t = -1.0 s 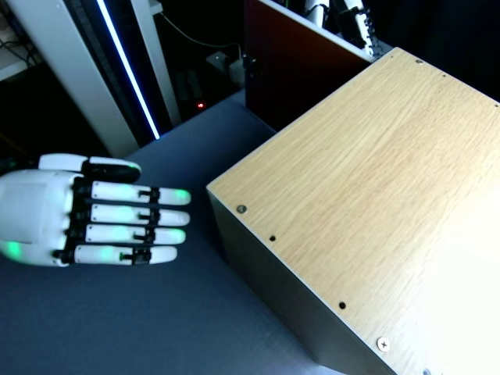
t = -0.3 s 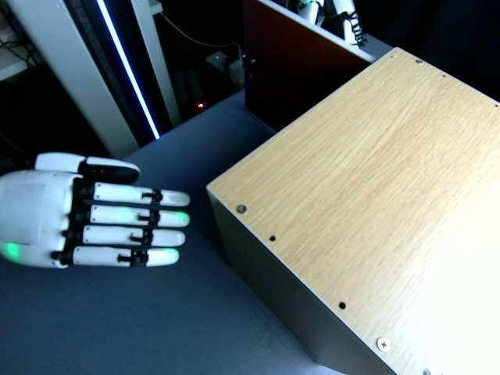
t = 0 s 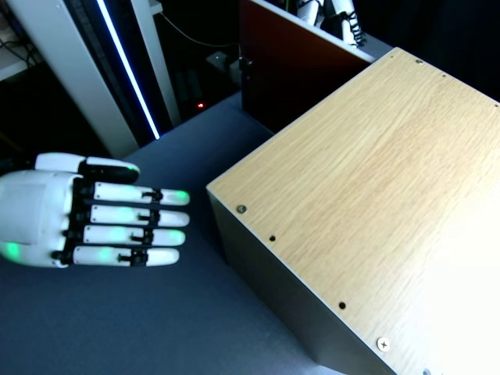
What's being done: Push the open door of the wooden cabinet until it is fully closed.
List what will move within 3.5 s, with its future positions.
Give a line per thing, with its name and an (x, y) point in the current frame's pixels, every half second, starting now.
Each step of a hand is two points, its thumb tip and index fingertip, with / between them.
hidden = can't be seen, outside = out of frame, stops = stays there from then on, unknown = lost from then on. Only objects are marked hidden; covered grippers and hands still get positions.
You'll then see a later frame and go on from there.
reddish-brown cabinet door: (298, 83) (287, 92) (277, 103) (270, 116) (267, 133) (266, 150) hidden hidden
right robot hand: (301, 41)/(341, 82) (291, 48)/(328, 91) (284, 56)/(316, 98) (280, 60)/(311, 104) (270, 63)/(298, 106) (258, 69)/(282, 108) (257, 79)/(278, 118) (255, 90)/(275, 129)

